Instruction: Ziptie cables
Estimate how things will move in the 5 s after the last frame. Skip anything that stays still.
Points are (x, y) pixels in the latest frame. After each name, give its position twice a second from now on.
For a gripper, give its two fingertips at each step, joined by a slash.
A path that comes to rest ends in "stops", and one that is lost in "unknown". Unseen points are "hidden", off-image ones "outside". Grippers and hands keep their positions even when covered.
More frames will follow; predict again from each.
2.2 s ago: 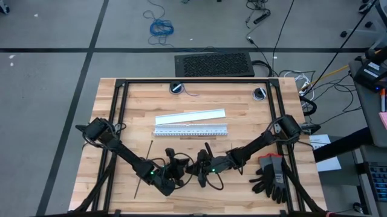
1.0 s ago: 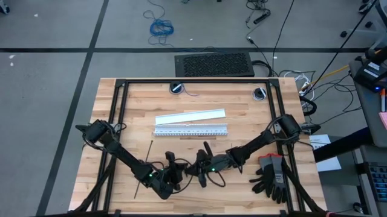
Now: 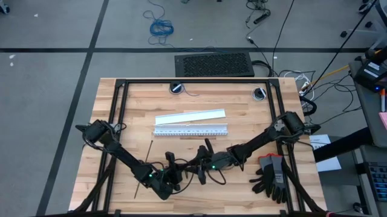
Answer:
robot's right gripper: (184, 169)/(185, 165) (184, 167)/(184, 165) (184, 167)/(184, 165) (184, 166)/(184, 166) (182, 155)/(182, 155) (186, 165)/(187, 163) (190, 176)/(191, 170) (185, 176)/(186, 173) (182, 171)/(182, 171) (183, 167)/(183, 167) (183, 165)/(183, 165)

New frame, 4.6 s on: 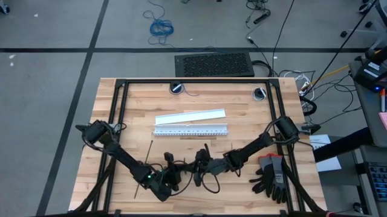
black zip tie: (185, 169) (184, 168) (183, 166) (182, 164) (182, 162) stops
robot's left gripper: (187, 164)/(187, 164) (185, 162)/(185, 162) (185, 159)/(185, 159) (184, 158)/(184, 158) (183, 155)/(183, 155) (185, 158)/(185, 158) stops

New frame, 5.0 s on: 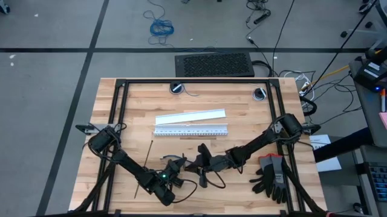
black zip tie: (184, 160) (184, 160) (184, 160) (183, 159) (182, 157) (183, 155) (182, 156) (179, 159) (176, 160) stops
robot's left gripper: (187, 159)/(187, 159) (187, 159)/(187, 159) (186, 158)/(186, 158) (185, 166)/(185, 168) (185, 164)/(185, 165) (186, 161)/(187, 163) (186, 164)/(186, 165) (181, 165)/(181, 166) (170, 163)/(171, 164) stops
robot's right gripper: (185, 169)/(185, 168) (182, 163)/(182, 163) (183, 164)/(183, 164) (184, 164)/(184, 164) (185, 164)/(185, 164) (184, 164)/(184, 164) (189, 169)/(189, 168) (188, 173)/(188, 166) (180, 174)/(178, 169) (177, 174)/(175, 169) (175, 173)/(172, 168)

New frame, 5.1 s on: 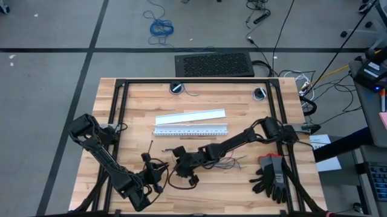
black zip tie: (175, 160) (175, 160) (175, 162) (173, 160) (171, 158) (169, 157) stops
robot's left gripper: (169, 163)/(169, 164) (169, 163)/(169, 164) (169, 163)/(169, 165) (173, 162)/(174, 164) (171, 158)/(172, 160) (169, 154)/(170, 156) (170, 152)/(172, 154) (170, 155)/(172, 158) (171, 152)/(172, 155) (171, 153)/(172, 153) (176, 158)/(176, 158)
robot's right gripper: (176, 174)/(173, 169) (174, 171)/(174, 171) (173, 169)/(173, 169) (167, 155)/(167, 155) (166, 150)/(166, 150) (165, 154)/(165, 154) (164, 154)/(164, 154) (164, 152)/(164, 152) (164, 154)/(164, 154) (164, 154)/(164, 154) (162, 148)/(162, 148)

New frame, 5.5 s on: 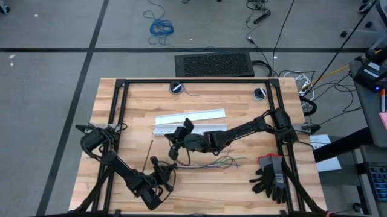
black zip tie: (171, 151) (172, 154) (171, 154) (175, 156) (176, 158) (176, 161) (177, 161) (178, 158) (179, 155) stops
robot's left gripper: (177, 164)/(177, 164) (177, 166)/(177, 166) (178, 167)/(178, 167) (179, 172)/(179, 172) (179, 172)/(179, 172) (178, 174)/(178, 174) (175, 173)/(176, 174) (172, 160)/(176, 167) (175, 156)/(179, 161) (177, 159)/(177, 159) (177, 162)/(177, 162)
robot's right gripper: (165, 134)/(165, 134) (170, 141)/(170, 140) (183, 162)/(184, 154) (176, 171)/(177, 166) (174, 173)/(174, 170) (174, 173)/(174, 171) (174, 166)/(174, 166) (174, 159)/(174, 159) (173, 160)/(173, 160) (172, 159)/(172, 159) (173, 155)/(173, 155)

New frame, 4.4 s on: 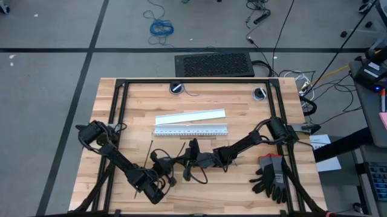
black zip tie: (180, 153) (179, 154) (178, 156) (178, 158) (181, 159) (183, 161) (185, 164) (185, 164) (184, 160) (185, 151) (186, 149)
robot's left gripper: (177, 159)/(178, 159) (177, 161)/(177, 161) (177, 164)/(177, 164) (177, 166)/(177, 166) (176, 170)/(176, 170) (181, 172)/(181, 172) (182, 172)/(182, 172) (182, 172)/(182, 172) (181, 169)/(183, 175) (173, 159)/(176, 164) (176, 154)/(180, 159)
robot's right gripper: (173, 160)/(173, 160) (173, 155)/(173, 155) (173, 153)/(173, 153) (173, 152)/(173, 152) (182, 166)/(181, 157) (183, 177)/(182, 169) (181, 173)/(180, 168) (180, 170)/(180, 168) (179, 163)/(179, 163) (180, 153)/(180, 153) (180, 152)/(180, 152)

